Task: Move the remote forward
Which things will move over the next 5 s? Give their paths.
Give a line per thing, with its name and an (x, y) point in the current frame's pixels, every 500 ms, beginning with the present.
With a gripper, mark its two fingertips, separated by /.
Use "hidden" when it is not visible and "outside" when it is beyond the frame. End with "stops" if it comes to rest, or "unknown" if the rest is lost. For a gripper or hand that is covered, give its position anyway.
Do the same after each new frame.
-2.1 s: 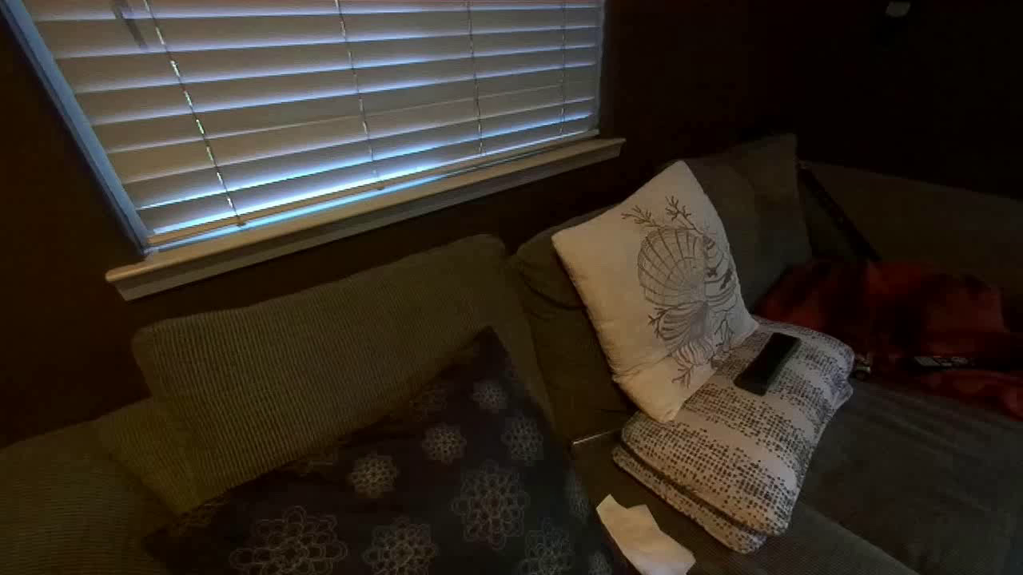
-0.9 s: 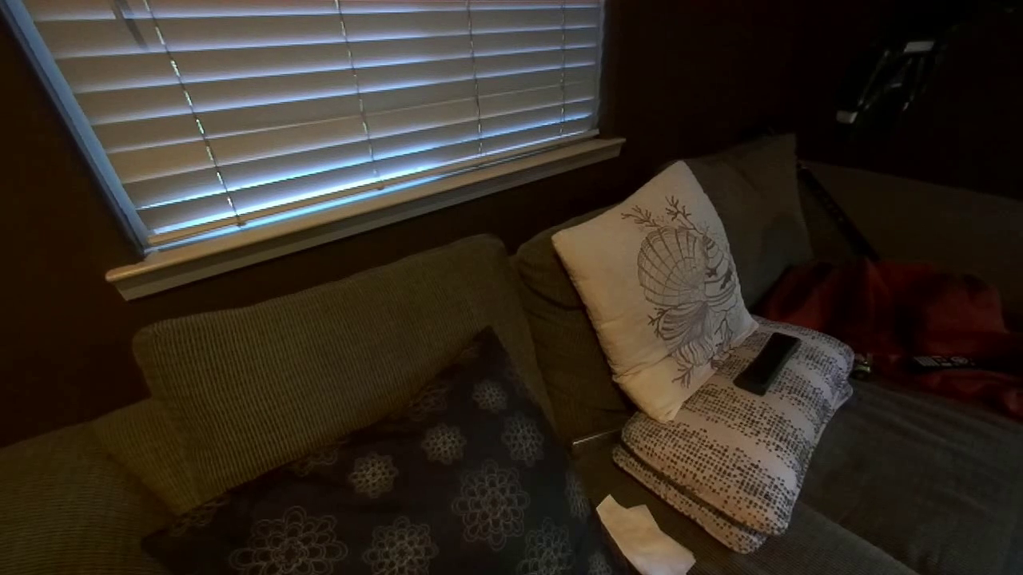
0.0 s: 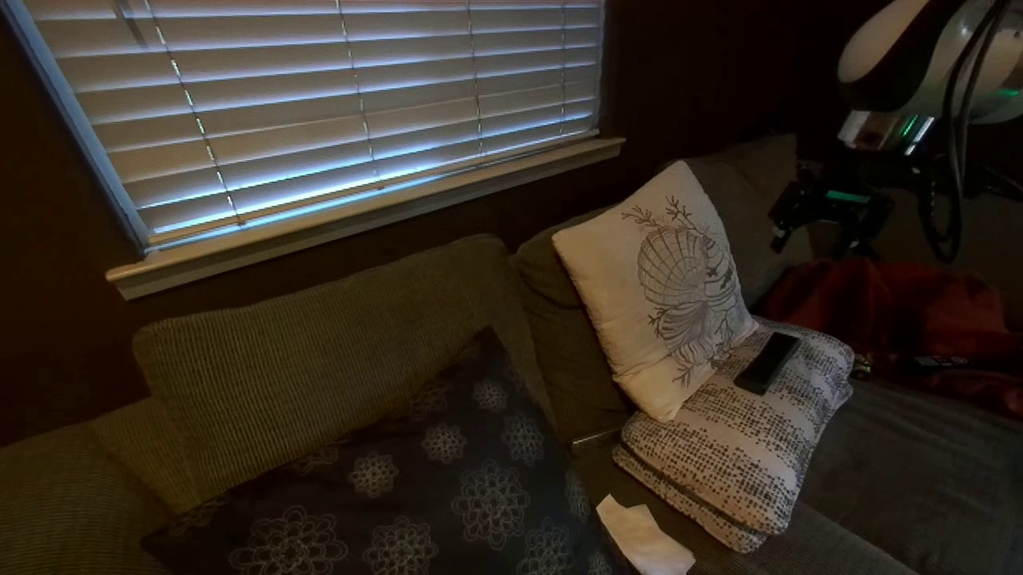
gripper: (831, 259)/(777, 253) (837, 305)/(782, 299) (830, 310)/(776, 303) (837, 321)/(780, 314) (835, 333)/(778, 326) (834, 344)/(778, 339) (824, 344)/(771, 340) (811, 346)/(761, 341) (802, 349)/(755, 344) (790, 349)/(760, 347) (788, 348)/(758, 345)

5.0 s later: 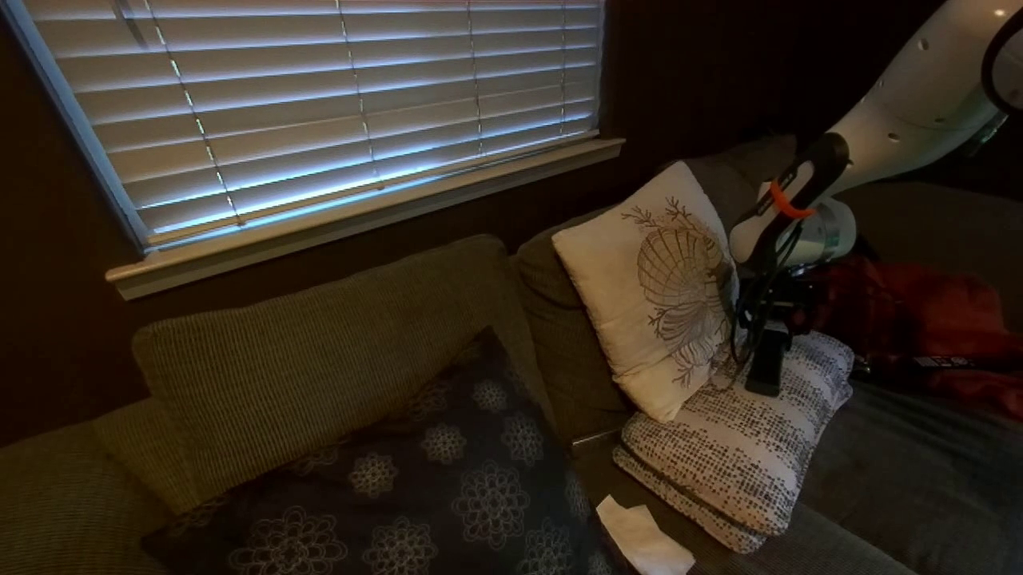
black remote control: (769, 363) (757, 355) (756, 346) (757, 342) (741, 335) (744, 338) (746, 345) (744, 345) hidden hidden hidden
gripper: (788, 348)/(758, 345) (781, 339)/(751, 335) (782, 332)/(751, 327) (787, 312)/(757, 309) (773, 293)/(744, 289) (773, 298)/(744, 296) (775, 300)/(746, 298) (763, 291)/(736, 288) (766, 282)/(739, 280) (754, 274)/(727, 276) (745, 282)/(720, 284)

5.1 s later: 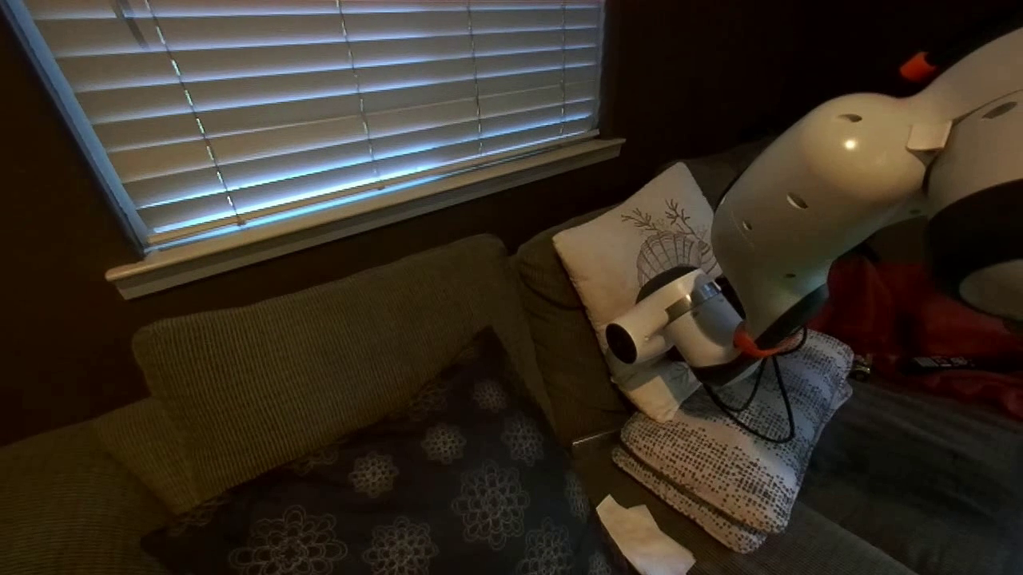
gripper: (745, 283)/(719, 285) (740, 289)/(715, 291) (733, 296)/(708, 298) (728, 306)/(701, 308) (727, 314)/(691, 316) (731, 319)/(685, 321) (734, 321)/(686, 322) (767, 306)/(713, 310) (781, 283)/(728, 297) (790, 290)/(742, 302) (803, 312)/(757, 327)

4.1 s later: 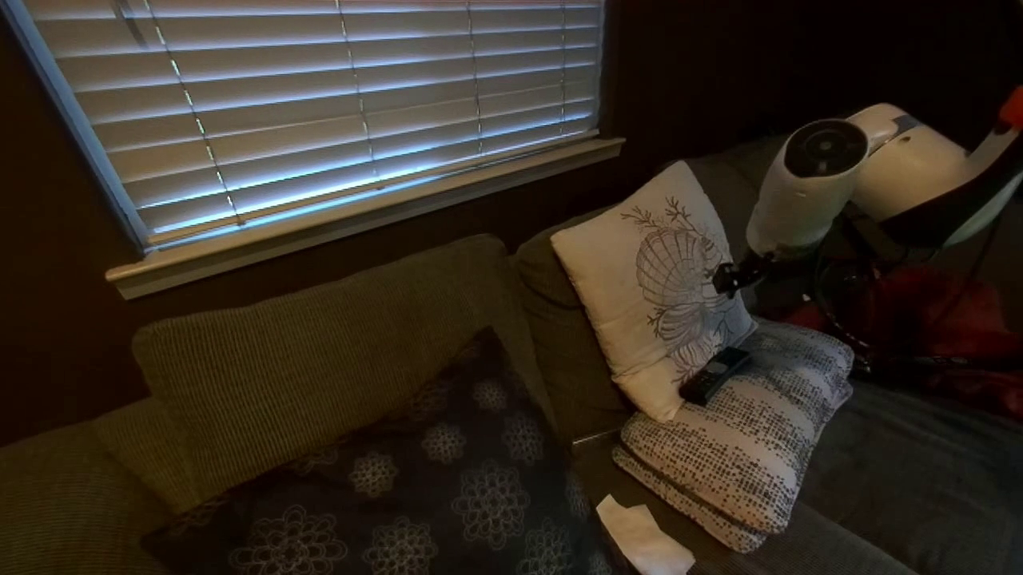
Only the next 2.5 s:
gripper: (780, 282)/(729, 295) (798, 298)/(750, 310) (802, 310)/(757, 327) (799, 293)/(757, 314) stops

